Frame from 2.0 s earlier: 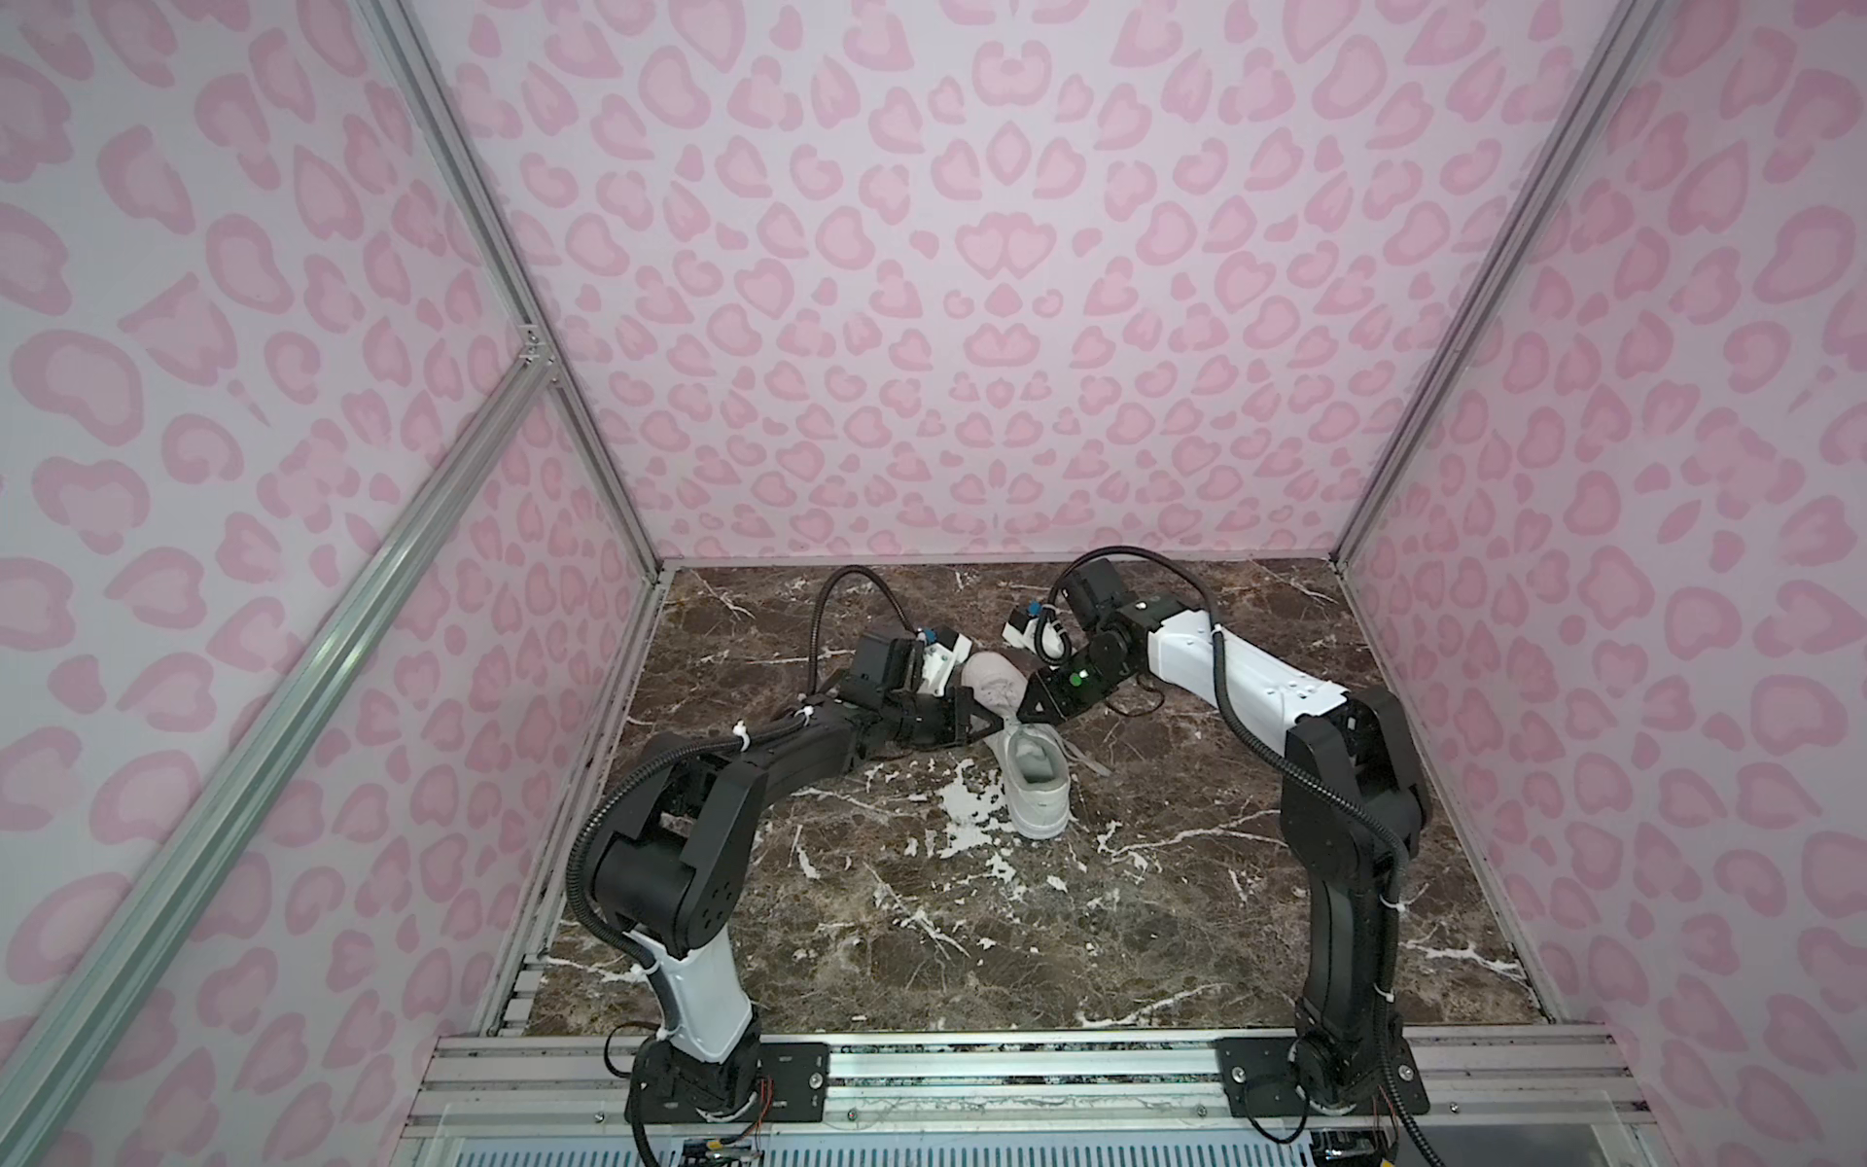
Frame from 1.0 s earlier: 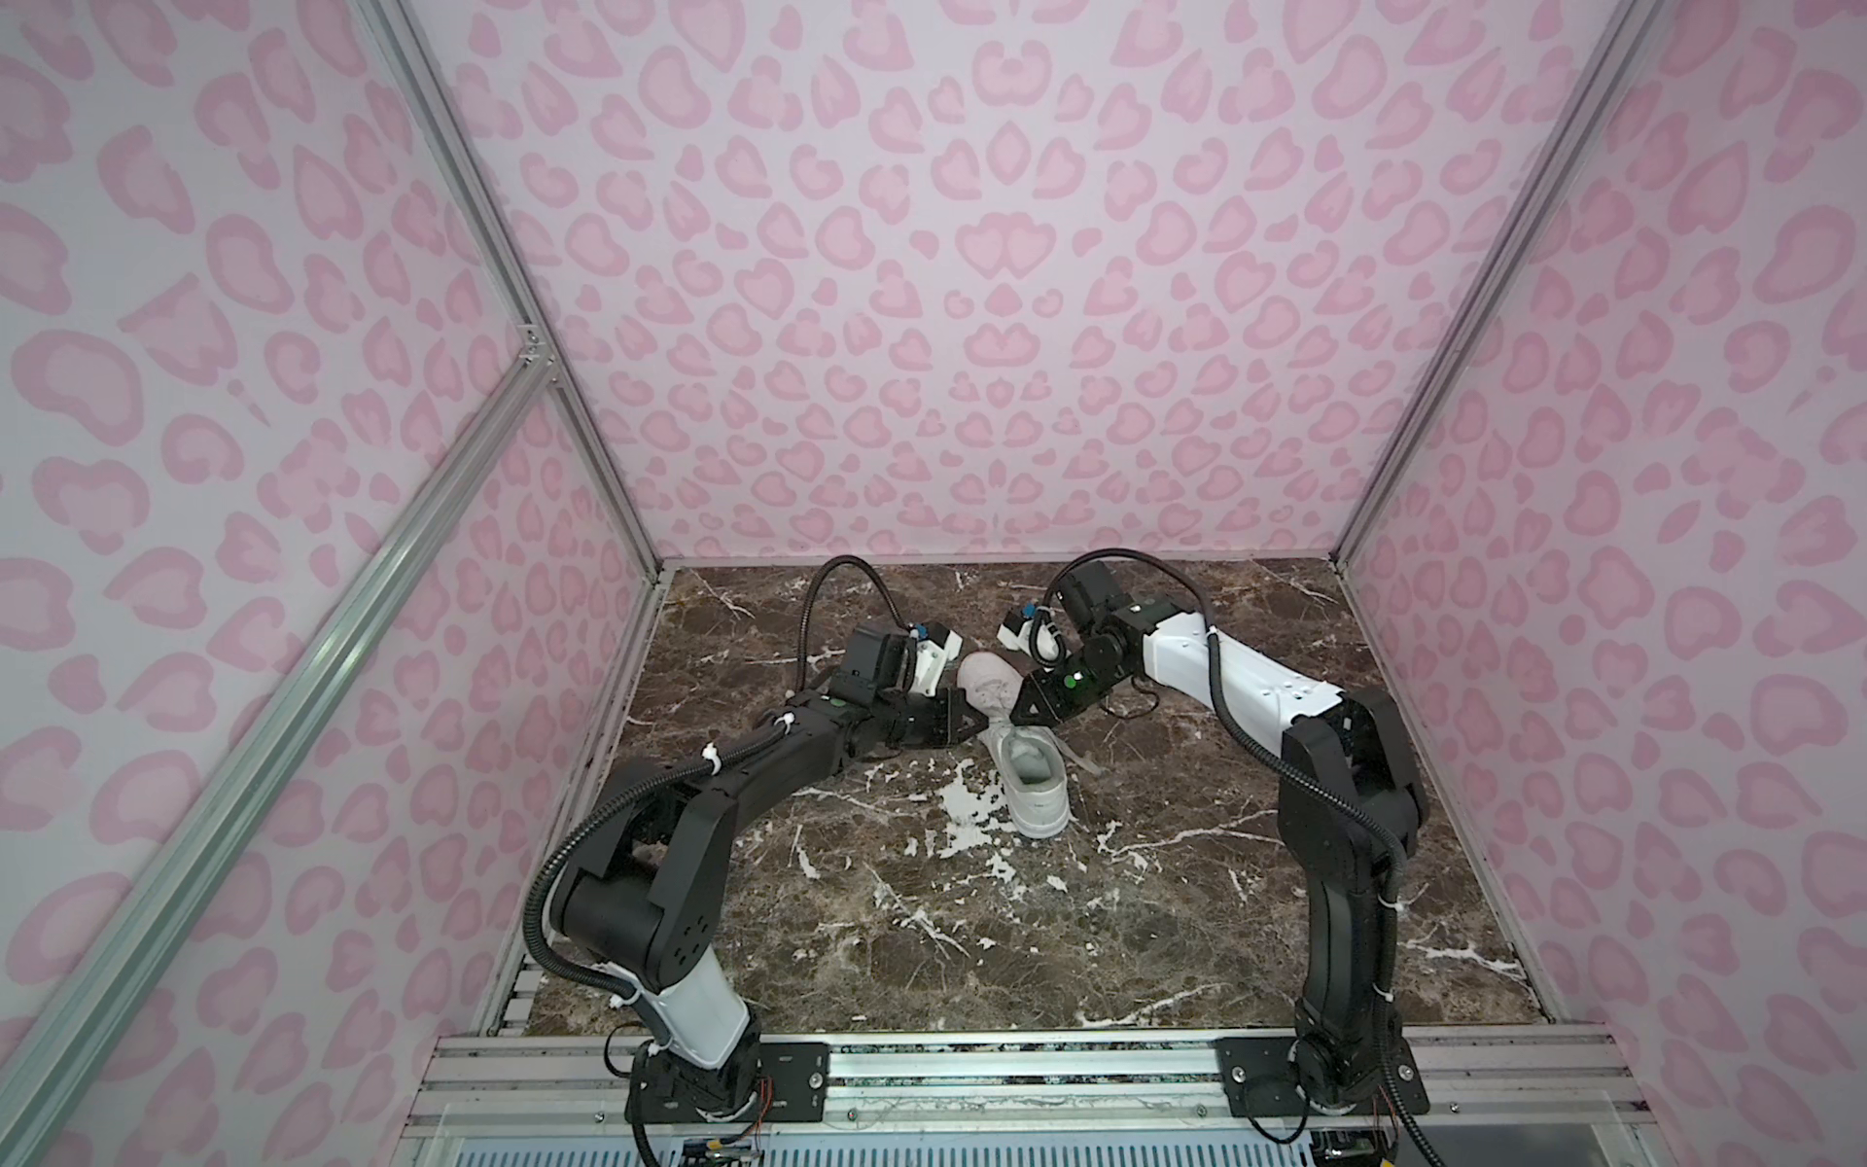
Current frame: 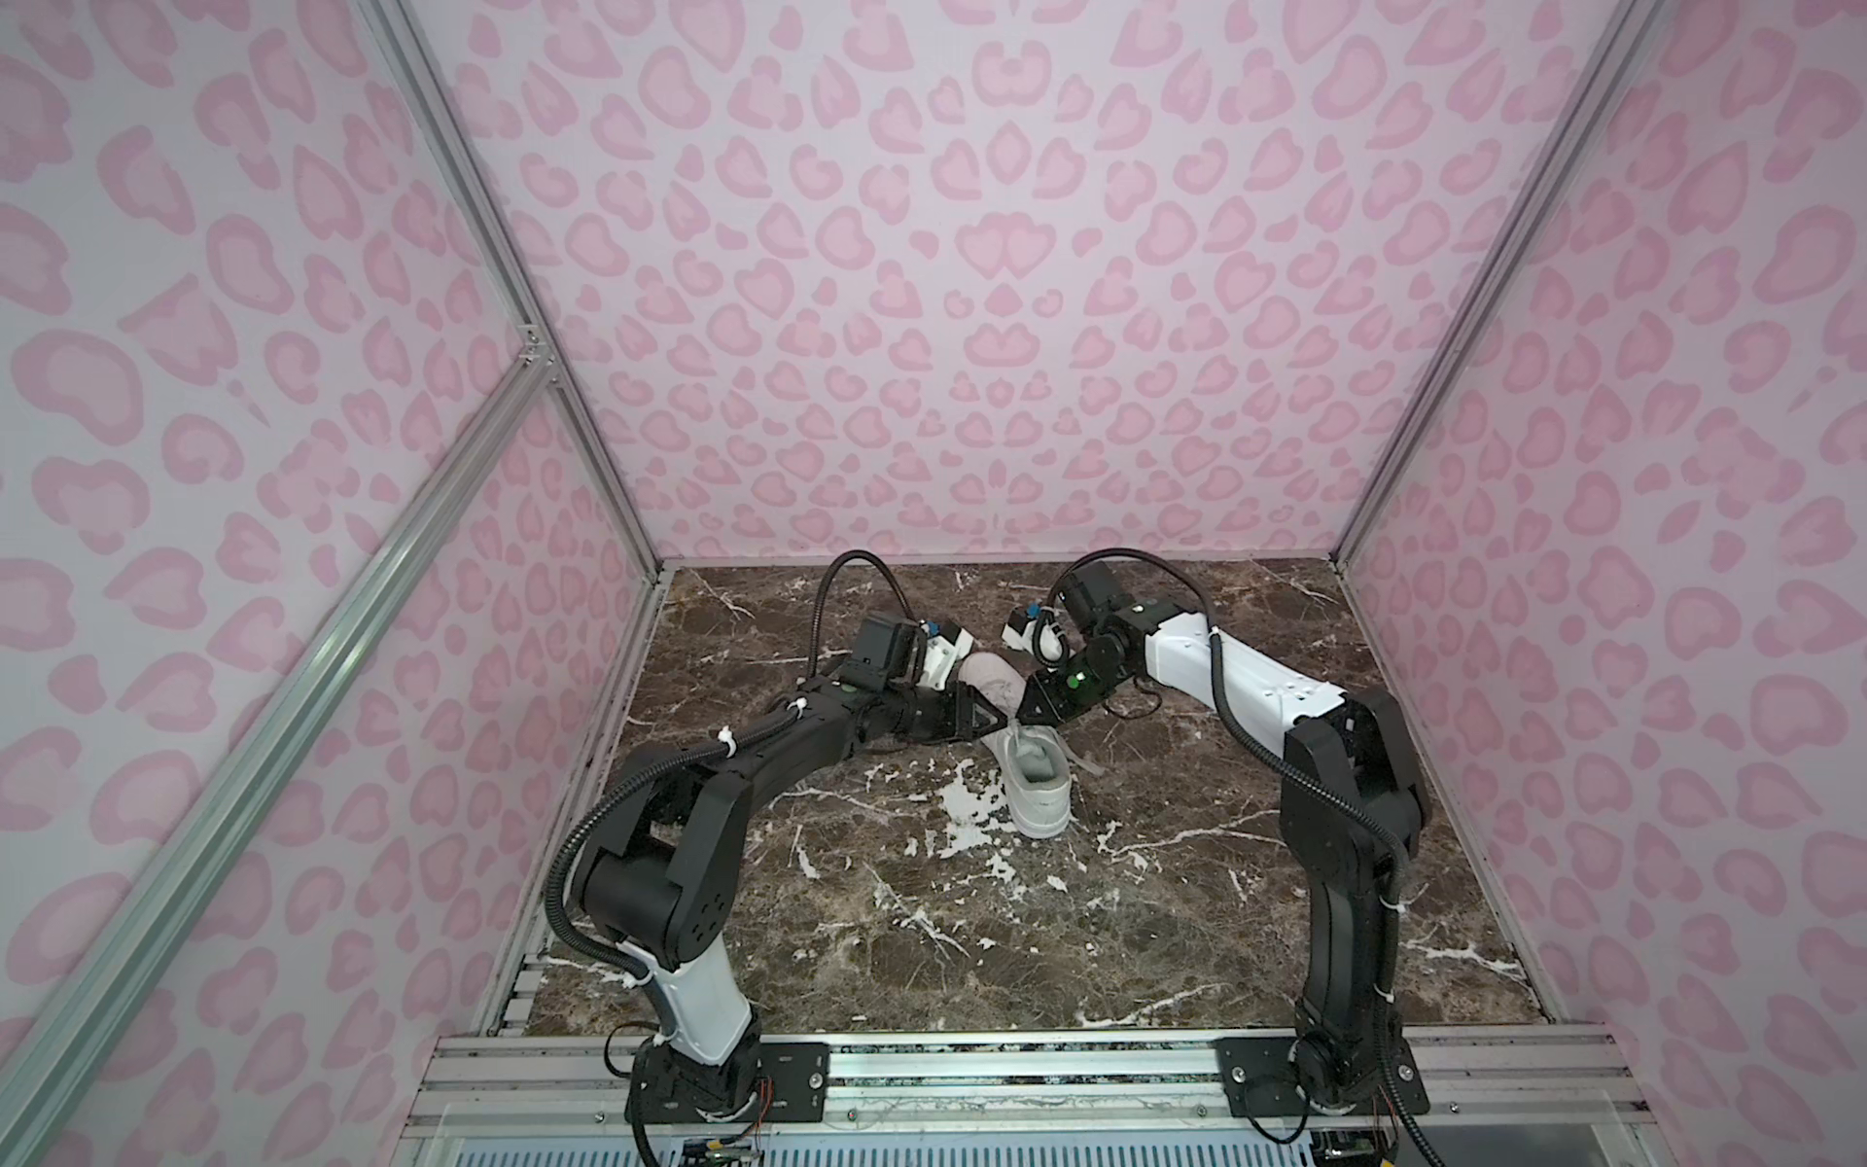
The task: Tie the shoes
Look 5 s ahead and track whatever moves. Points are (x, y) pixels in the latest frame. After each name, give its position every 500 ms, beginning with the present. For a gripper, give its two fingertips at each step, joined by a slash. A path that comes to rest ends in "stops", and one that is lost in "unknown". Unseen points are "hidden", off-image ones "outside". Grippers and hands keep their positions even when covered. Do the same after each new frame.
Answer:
robot's left gripper: (993, 723)/(1007, 721) (1000, 716)/(1018, 714) (1003, 710)/(1022, 710) (1011, 715)/(1021, 715) (1017, 716)/(1017, 716) (1012, 719)/(1012, 719) (994, 723)/(994, 723) (973, 720)/(973, 720) (950, 727)/(950, 727) (965, 768)/(965, 768) (935, 767)/(958, 764)

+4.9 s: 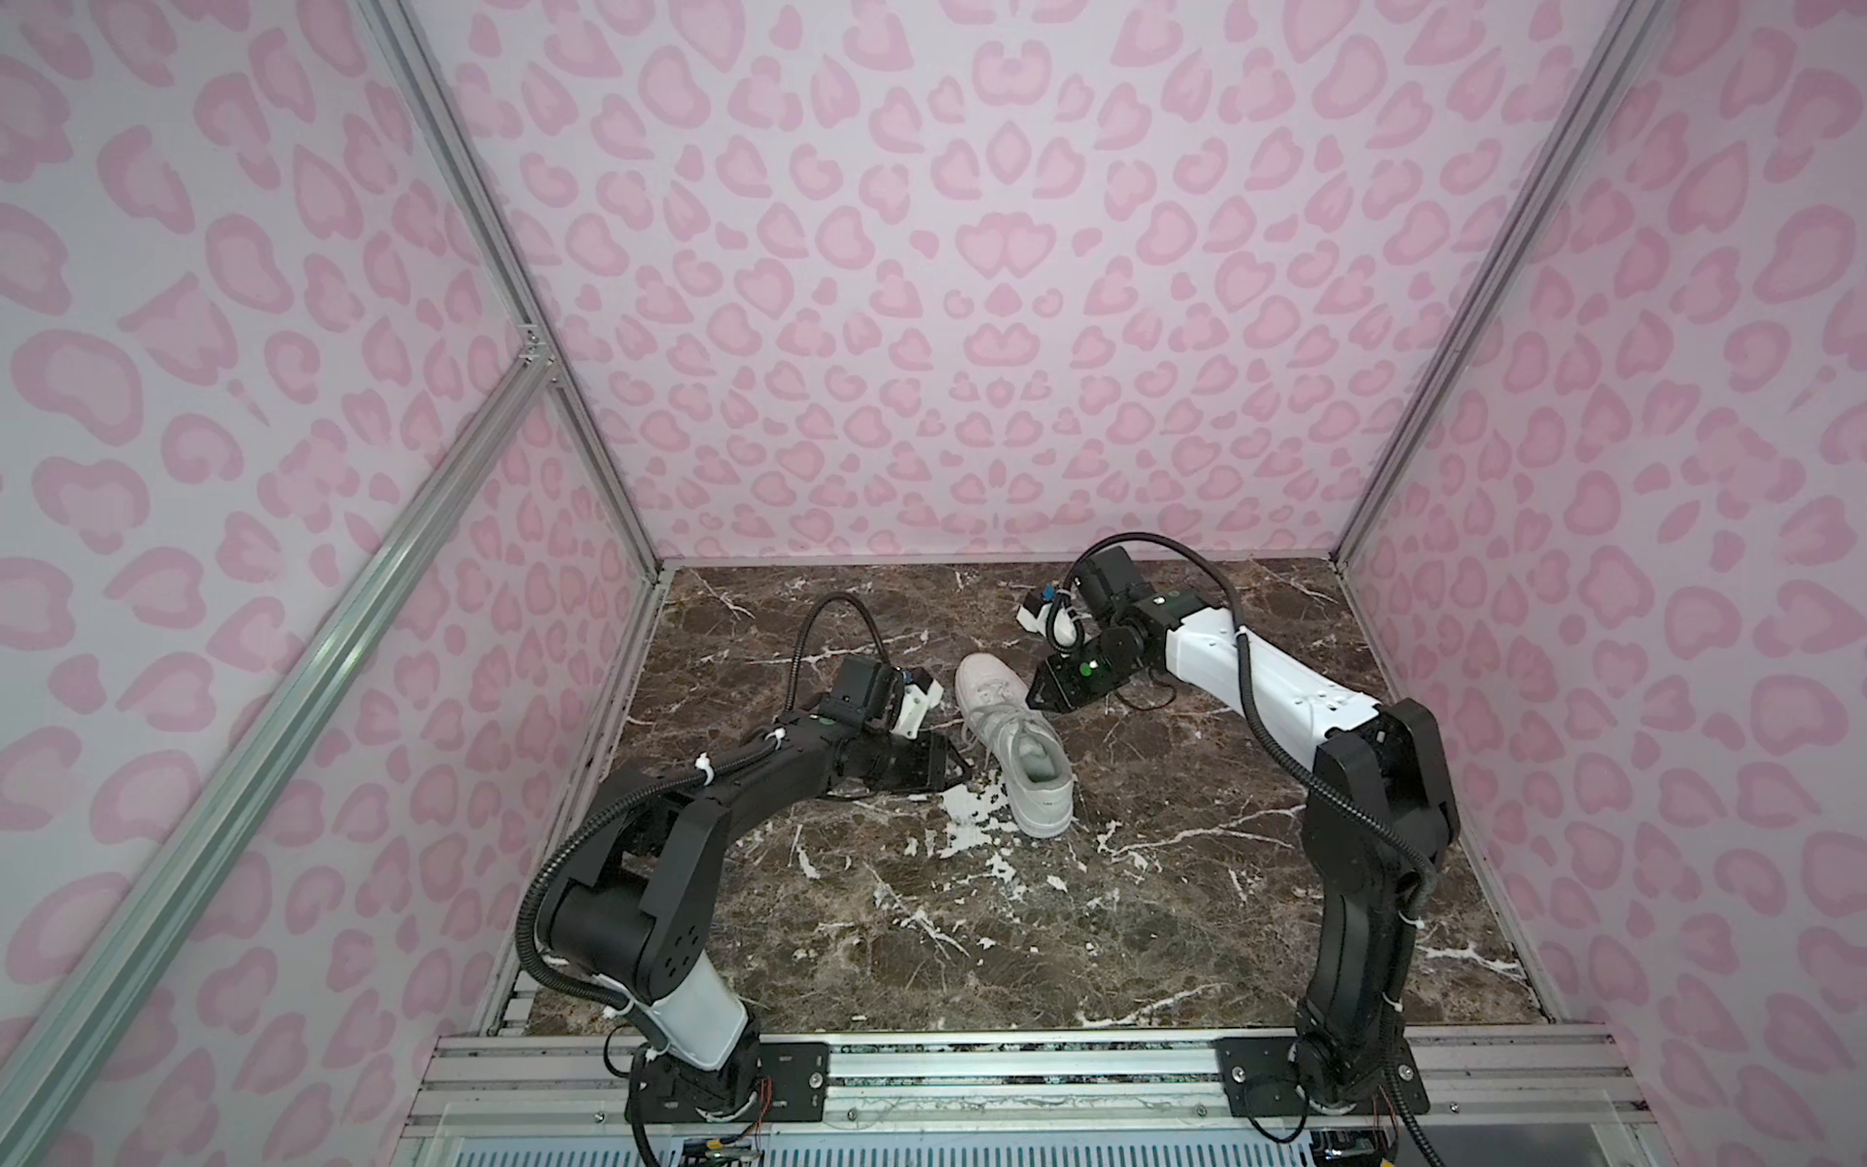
robot's left gripper: (948, 773)/(970, 771) (923, 750)/(946, 744) (914, 722)/(936, 716) (916, 734)/(937, 730) (927, 735)/(944, 720) (923, 742)/(938, 724) (936, 754)/(950, 736) (950, 740)/(961, 721) (967, 736)/(976, 717) (971, 739)/(980, 719) (981, 730)/(984, 719)
robot's right gripper: (1029, 704)/(1042, 698) (1037, 695)/(1052, 689) (1046, 757)/(1062, 751) (1043, 696)/(1059, 688) (991, 687)/(1005, 673) (977, 711)/(987, 699) stops

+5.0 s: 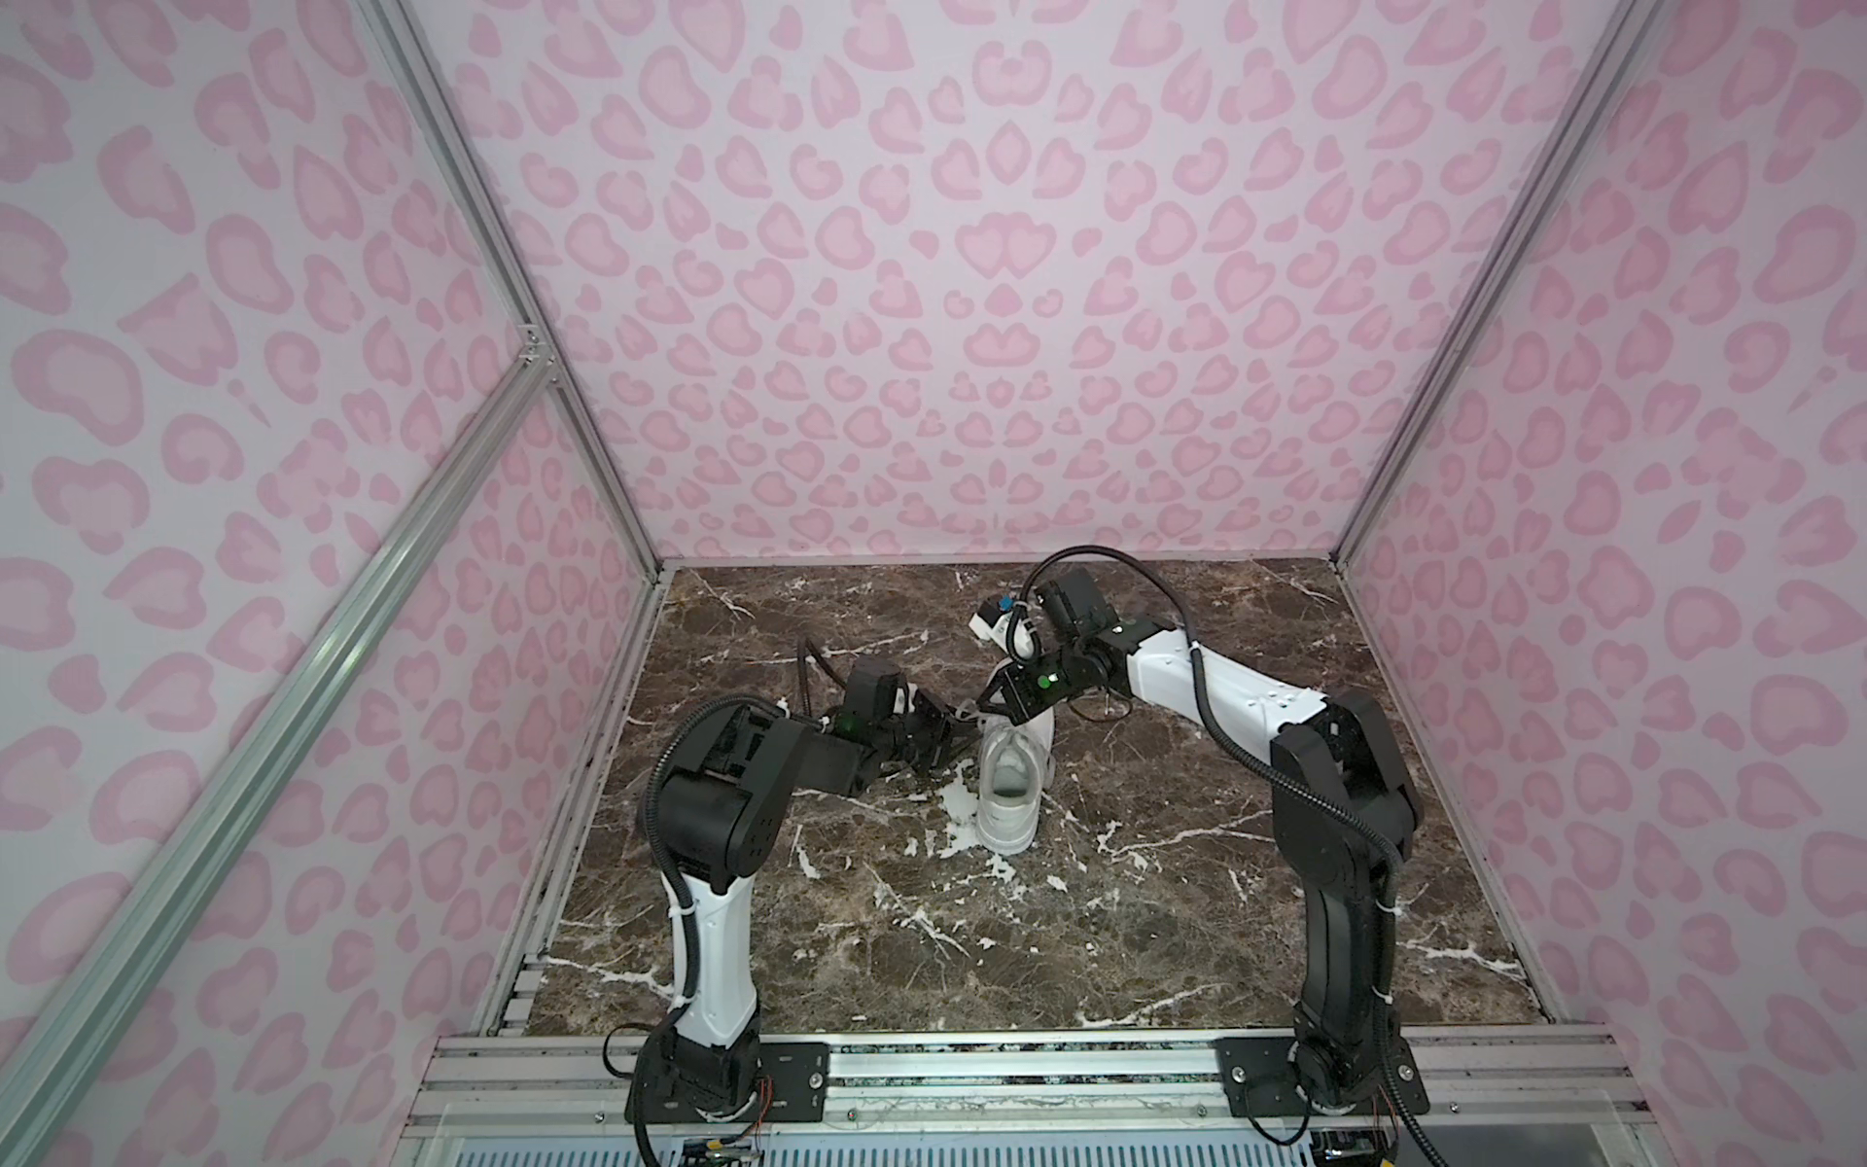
robot's left gripper: (981, 730)/(984, 719) (987, 719)/(987, 719) (992, 701)/(992, 701) (1003, 684)/(1003, 684) (982, 676)/(985, 664) (953, 724)/(960, 712) (993, 793)/(1003, 781) (968, 746)/(979, 736) (974, 755)/(981, 731) (998, 742)/(1000, 716) (1004, 734)/(1005, 719)
robot's right gripper: (979, 706)/(979, 706) (982, 708)/(982, 708) (978, 720)/(979, 719) (1000, 703)/(1012, 697) (1016, 693)/(1029, 688) (1032, 732)/(1050, 723) (1033, 715)/(1052, 708) (1048, 707)/(1066, 701) (1056, 702)/(1074, 697) stops

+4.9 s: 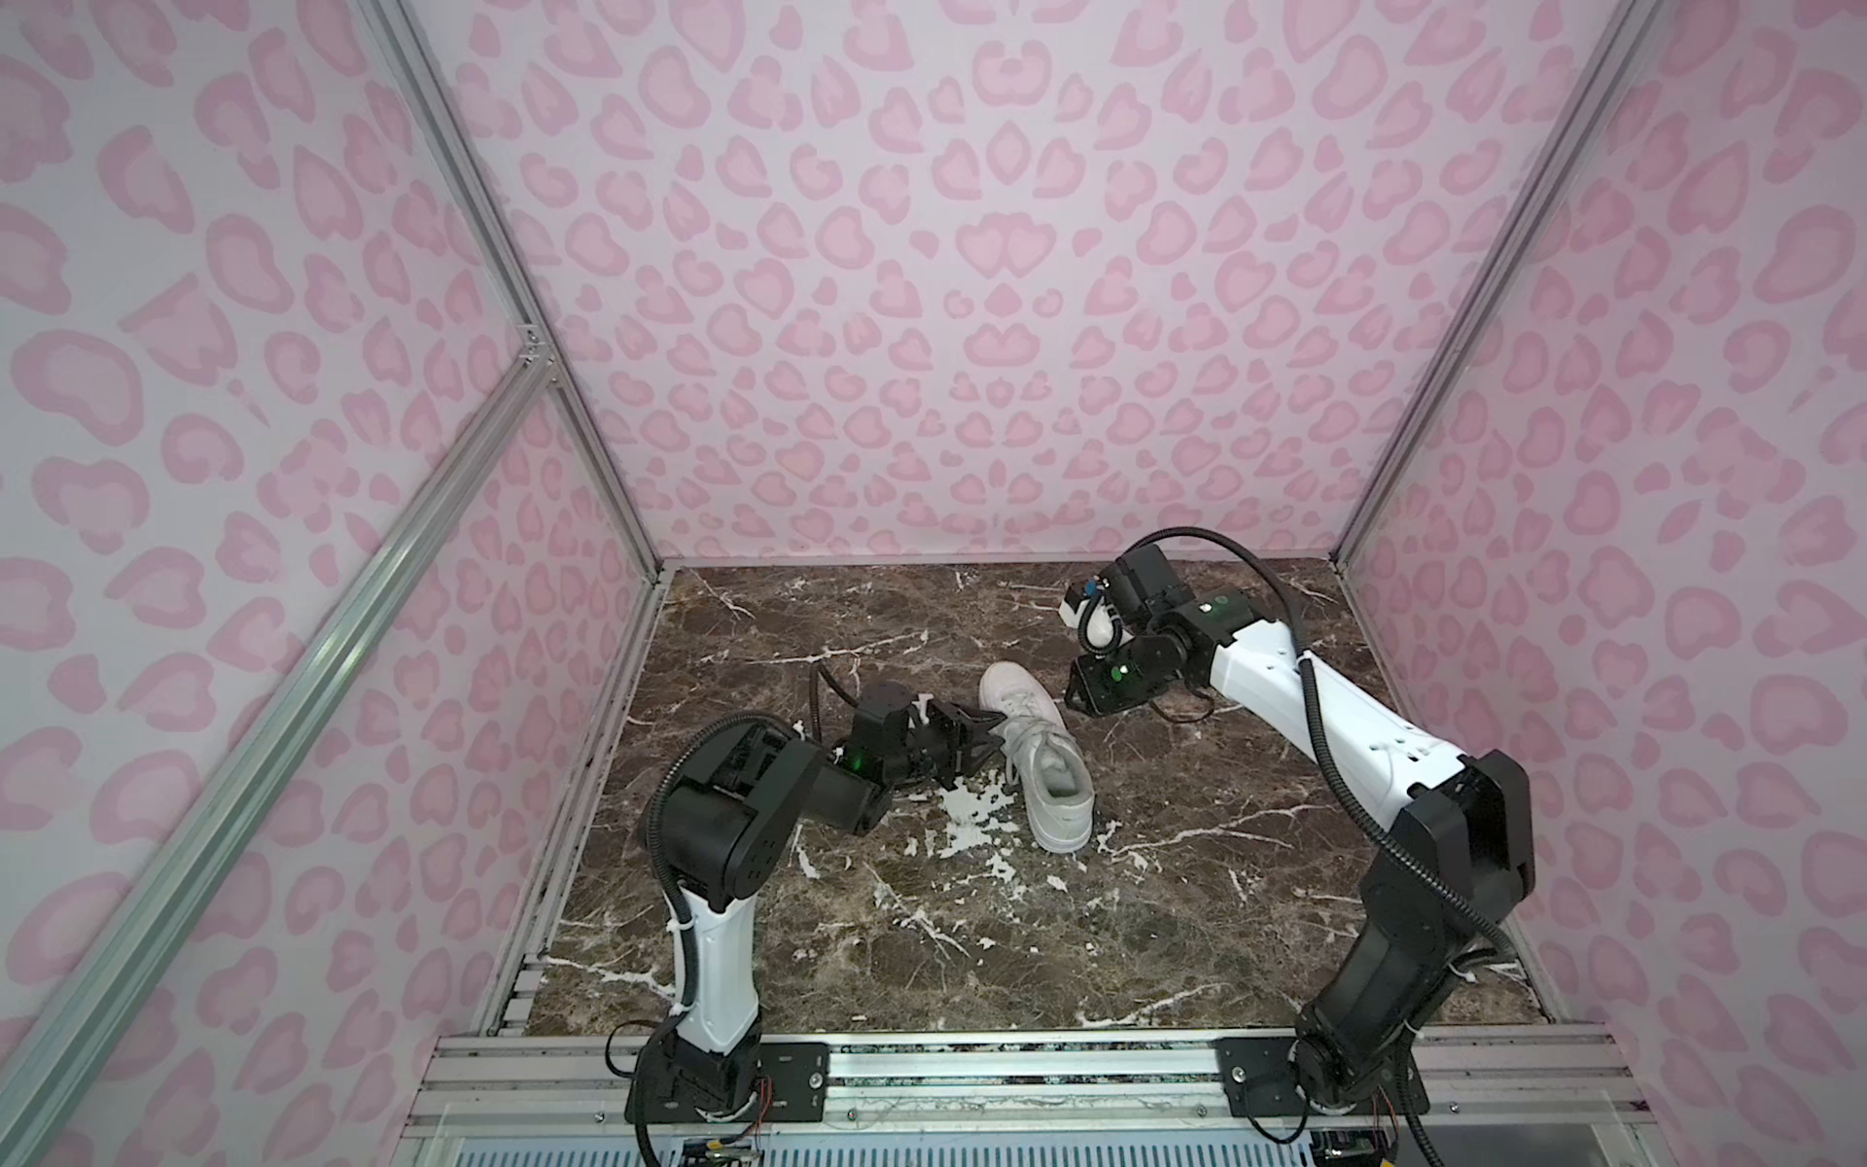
robot's left gripper: (1004, 736)/(1005, 717) (1009, 709)/(1010, 705) (1038, 652)/(1038, 652) (1122, 688)/(1130, 681) (1092, 655)/(1112, 647) (1074, 637)/(1096, 633) (990, 699)/(1014, 698) (962, 741)/(986, 741) (948, 765)/(973, 765) (967, 731)/(991, 732) (979, 720)/(1002, 714)
robot's right gripper: (1069, 702)/(1087, 697) (1073, 702)/(1090, 696) (1099, 705)/(1116, 702) (1142, 724)/(1158, 725) (1130, 726)/(1147, 727) (1086, 713)/(1101, 719) (1064, 730)/(1079, 735) (1046, 714)/(1062, 714) (1003, 714)/(1018, 713) (1039, 708)/(1054, 708) (1026, 726)/(1040, 727)

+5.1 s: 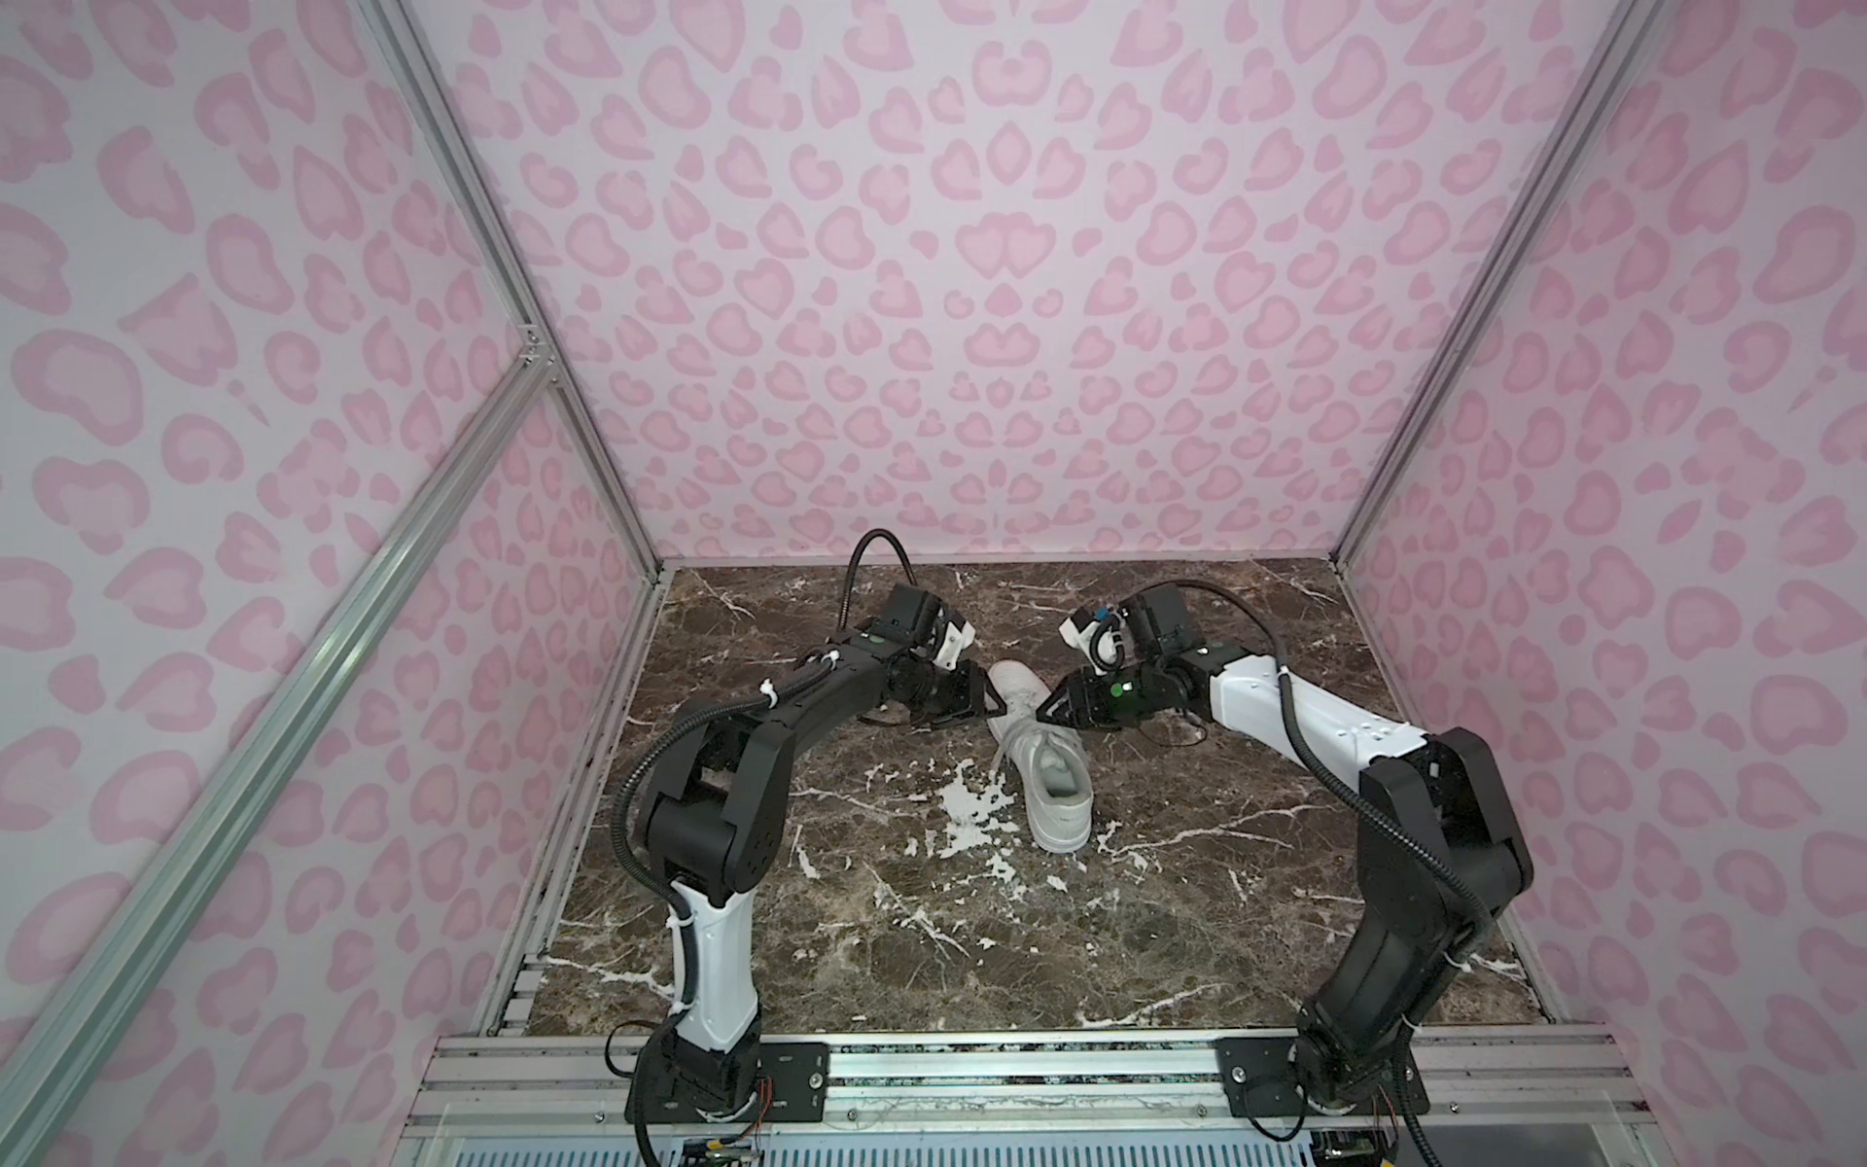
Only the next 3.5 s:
robot's left gripper: (983, 712)/(1005, 706) (1000, 698)/(1020, 690) (987, 678)/(1008, 670) (861, 635)/(916, 627) (734, 689)/(812, 687) (707, 731)/(783, 722) (715, 731)/(785, 725) (718, 711)/(786, 705)
robot's right gripper: (1038, 716)/(1052, 717) (1082, 714)/(1098, 717) (1094, 724)/(1110, 727) (1140, 697)/(1195, 708) (1200, 738)/(1267, 751) (1260, 735)/(1337, 752) (1236, 709)/(1309, 718) (1229, 705)/(1302, 711)

